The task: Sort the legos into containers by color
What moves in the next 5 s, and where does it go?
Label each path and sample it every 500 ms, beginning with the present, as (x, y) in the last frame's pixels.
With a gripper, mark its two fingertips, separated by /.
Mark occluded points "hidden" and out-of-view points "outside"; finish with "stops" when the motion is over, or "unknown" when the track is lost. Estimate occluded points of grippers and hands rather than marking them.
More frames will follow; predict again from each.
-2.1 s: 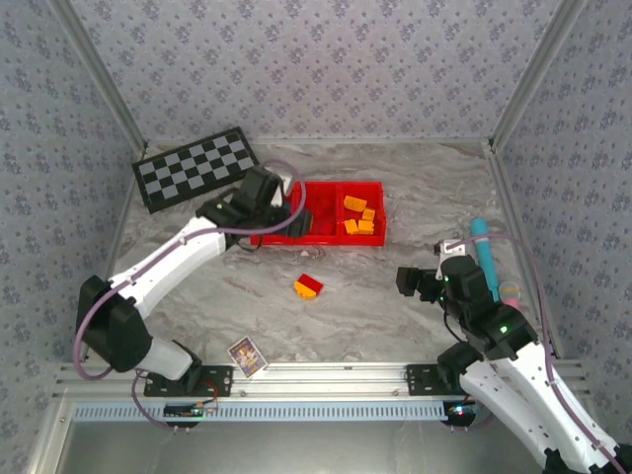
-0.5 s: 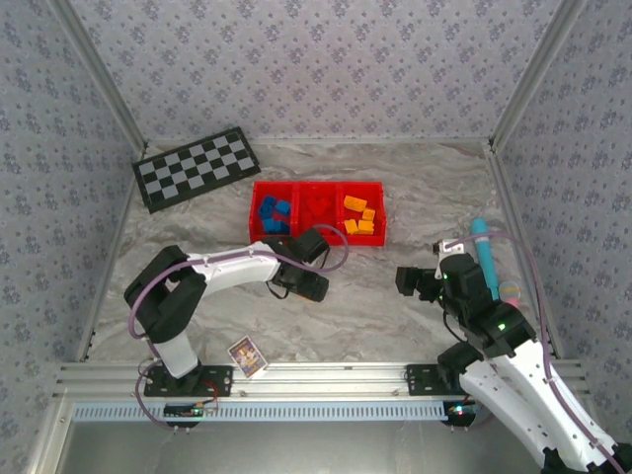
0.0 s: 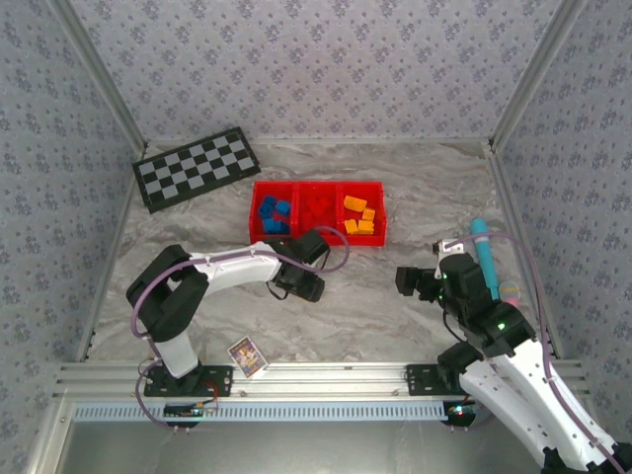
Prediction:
robot's left gripper: (294, 285)/(313, 293) (290, 285)/(309, 293) (297, 267)/(316, 274) (329, 215)/(348, 221) (354, 187)/(372, 194) (345, 186)/(374, 196) (342, 173)/(374, 189) (307, 214)/(339, 231) (285, 257)/(317, 272) (289, 272)/(318, 287) (296, 275)/(316, 287)

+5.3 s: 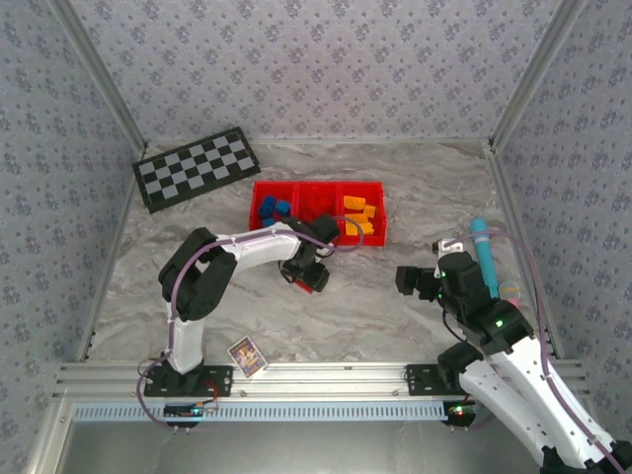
red lego brick: (306, 282) hidden hidden hidden hidden (318, 207) stops
robot's left gripper: (297, 276)/(315, 285) (300, 261)/(319, 271) (317, 201)/(337, 208) (308, 198)/(327, 204) (306, 195)/(333, 203) (284, 180)/(315, 188) (210, 213)/(248, 211) (173, 244)/(208, 231) (165, 233)/(201, 223) (170, 237)/(203, 230) (172, 234)/(205, 227)
robot's right gripper: (403, 269)/(441, 270) (403, 269)/(441, 270) (403, 269)/(441, 270) (404, 269)/(441, 270) (404, 269)/(441, 270) (406, 267)/(443, 269) (419, 247)/(456, 257) (429, 244)/(464, 250) (423, 235)/(457, 238) (428, 225)/(462, 229) (428, 225)/(462, 229)

